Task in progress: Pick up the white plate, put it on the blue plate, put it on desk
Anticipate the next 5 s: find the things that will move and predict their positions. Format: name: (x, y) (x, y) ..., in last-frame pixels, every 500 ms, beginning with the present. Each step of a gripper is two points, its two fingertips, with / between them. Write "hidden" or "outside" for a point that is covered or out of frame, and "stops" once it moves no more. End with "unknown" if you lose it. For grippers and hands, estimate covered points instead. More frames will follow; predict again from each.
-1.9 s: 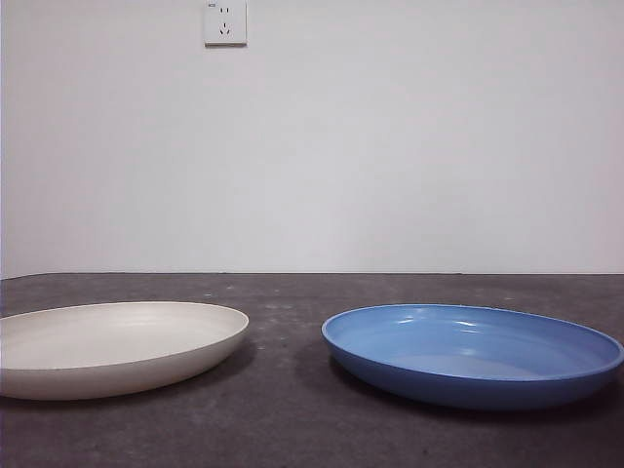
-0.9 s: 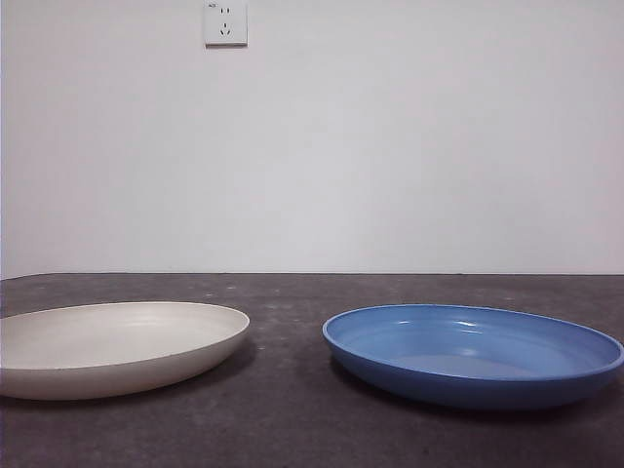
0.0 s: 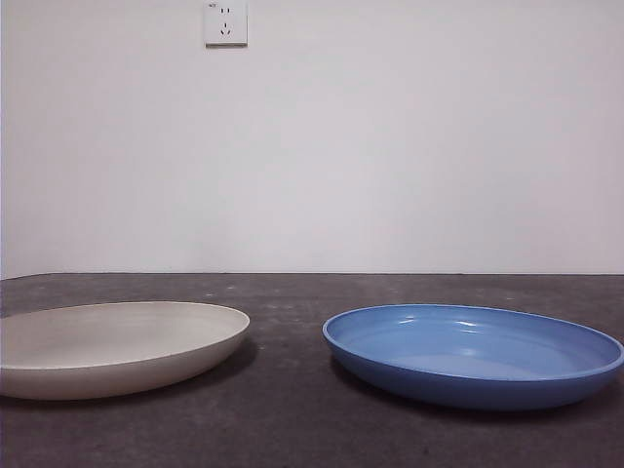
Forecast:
white plate: (107, 349) (107, 349) (107, 349) (107, 349) (107, 349) (107, 349) (107, 349) (107, 349) (107, 349) (107, 349) (116, 323)
left gripper: outside outside outside outside (53, 36)/(0, 73) (53, 172)/(0, 209) (62, 259)/(0, 295) (74, 286)/(0, 321) (56, 303)/(0, 330) (12, 334)/(0, 343) (6, 322)/(1, 325)

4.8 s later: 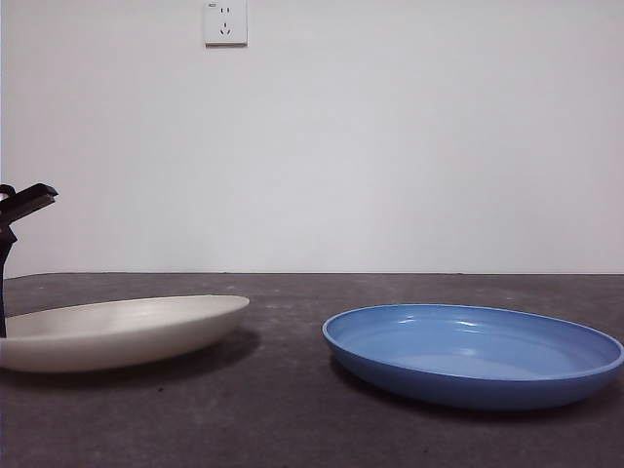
white plate: (111, 333) (125, 304) (212, 222) (354, 189) (470, 277) (468, 330) (475, 328) (473, 334) (447, 334) (441, 334) (441, 334)
blue plate: (473, 356) (473, 356) (473, 356) (473, 356) (473, 356) (473, 356) (473, 356) (471, 356) (447, 357) stops
left gripper: (3, 337)/(0, 340) (13, 294)/(3, 297) (91, 205)/(77, 208) (221, 188)/(208, 192) (330, 264)/(318, 265) (334, 304)/(322, 300) (342, 304)/(331, 300) (347, 314)/(330, 312) (390, 272)/(314, 293) (397, 190)/(309, 229) (385, 84)/(293, 139)

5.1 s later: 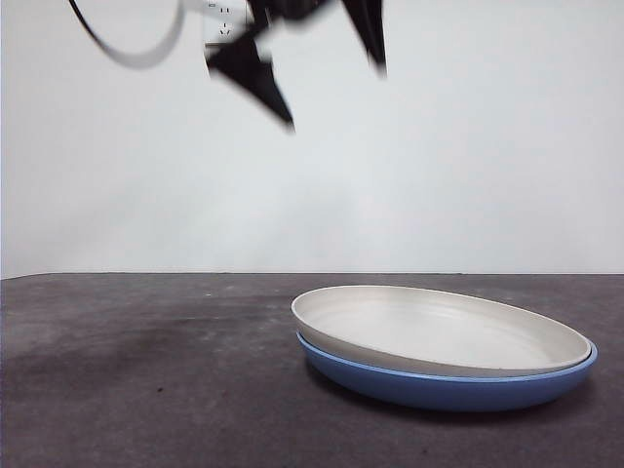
right gripper: outside outside outside outside outside outside (494, 158)/(592, 224) (479, 229)/(576, 288) (487, 260)/(580, 315) (493, 293)/(581, 344) (513, 320)/(569, 346)

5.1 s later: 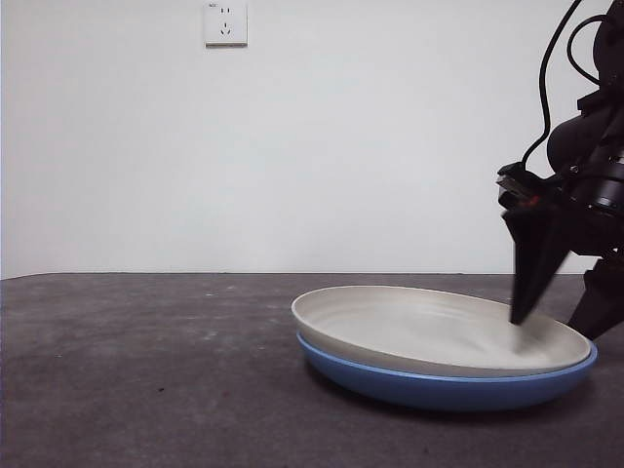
white plate: (441, 334) (438, 337) (411, 305) (346, 277) (304, 308) (302, 332) stops
blue plate: (447, 357) (444, 362) (417, 329) (351, 300) (309, 331) (307, 355) stops
right gripper: (516, 323)/(567, 345) (547, 345)/(563, 350) (521, 319)/(537, 322) (458, 290)/(475, 293) (423, 320)/(439, 322) (413, 339)/(448, 354) (430, 252)/(499, 285) (466, 112)/(572, 162) outside outside outside

